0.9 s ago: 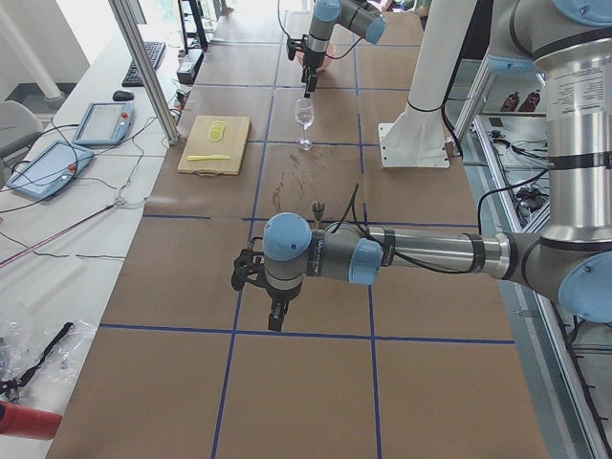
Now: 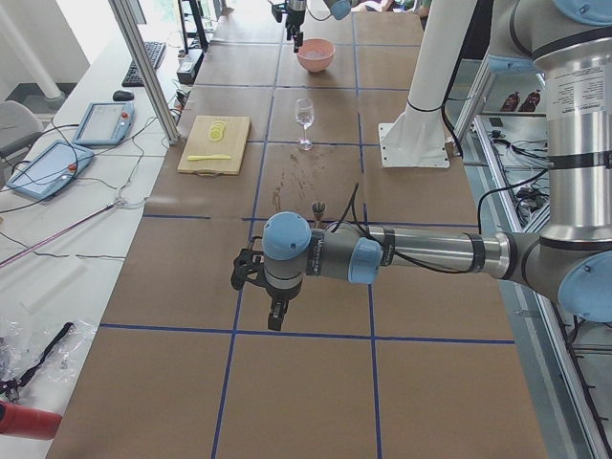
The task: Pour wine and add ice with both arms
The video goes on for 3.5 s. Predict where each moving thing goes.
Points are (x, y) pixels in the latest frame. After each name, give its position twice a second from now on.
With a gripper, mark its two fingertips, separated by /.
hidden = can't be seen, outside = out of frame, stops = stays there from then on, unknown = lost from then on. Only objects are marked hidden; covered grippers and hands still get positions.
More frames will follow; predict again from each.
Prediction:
robot's right gripper: (296, 52)/(290, 42) (304, 29)/(302, 17) (309, 18)/(307, 9) (310, 16)/(309, 8) (315, 15)/(315, 7) stops

